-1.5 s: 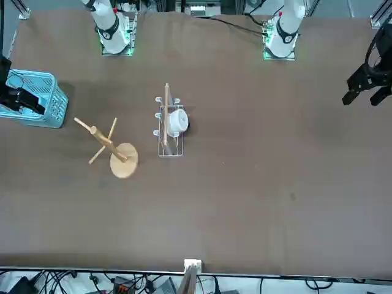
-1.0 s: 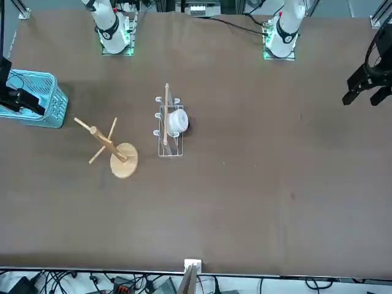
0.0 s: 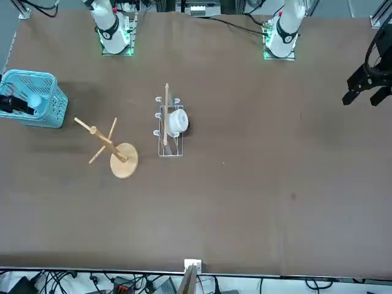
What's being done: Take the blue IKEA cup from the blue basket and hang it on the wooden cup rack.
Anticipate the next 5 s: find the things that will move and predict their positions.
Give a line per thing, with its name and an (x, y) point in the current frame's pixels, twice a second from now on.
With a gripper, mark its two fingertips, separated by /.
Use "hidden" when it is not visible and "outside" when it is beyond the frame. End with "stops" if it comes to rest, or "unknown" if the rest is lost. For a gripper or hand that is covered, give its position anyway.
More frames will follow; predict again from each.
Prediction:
light blue cup: (38, 104) (38, 104) (38, 104) (38, 104) (38, 104) (38, 104) (38, 104) (38, 104) (38, 104) (34, 102) (25, 99)
left gripper: (34, 110)/(32, 114) (35, 104)/(26, 107) (36, 98)/(20, 100) (41, 100)/(25, 103) (45, 103)/(30, 106) (46, 103)/(30, 106) (46, 102)/(30, 106) (46, 101)/(29, 104) (46, 100)/(29, 103) (40, 98)/(24, 101) (30, 93)/(13, 98)

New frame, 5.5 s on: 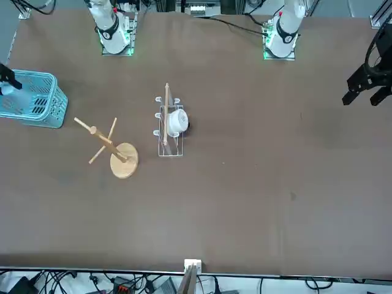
light blue cup: (17, 96) (19, 92) (31, 102) (47, 119) (60, 127) (65, 128) (69, 130) (75, 130) (82, 122) (85, 126) (85, 126)
left gripper: (20, 88)/(2, 95) (19, 79)/(5, 96) (30, 86)/(19, 108) (45, 103)/(38, 127) (56, 111)/(51, 135) (62, 113)/(57, 137) (66, 115)/(62, 139) (70, 118)/(66, 142) (71, 119)/(67, 142) (69, 119)/(65, 143) (49, 112)/(40, 134)

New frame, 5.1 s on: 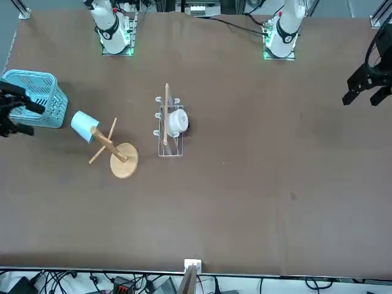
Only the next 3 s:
left gripper: (44, 110)/(34, 131) (35, 103)/(18, 120) (30, 104)/(14, 114) (27, 107)/(25, 111) (35, 108)/(33, 113) (36, 99)/(34, 103) (37, 95)/(35, 99)

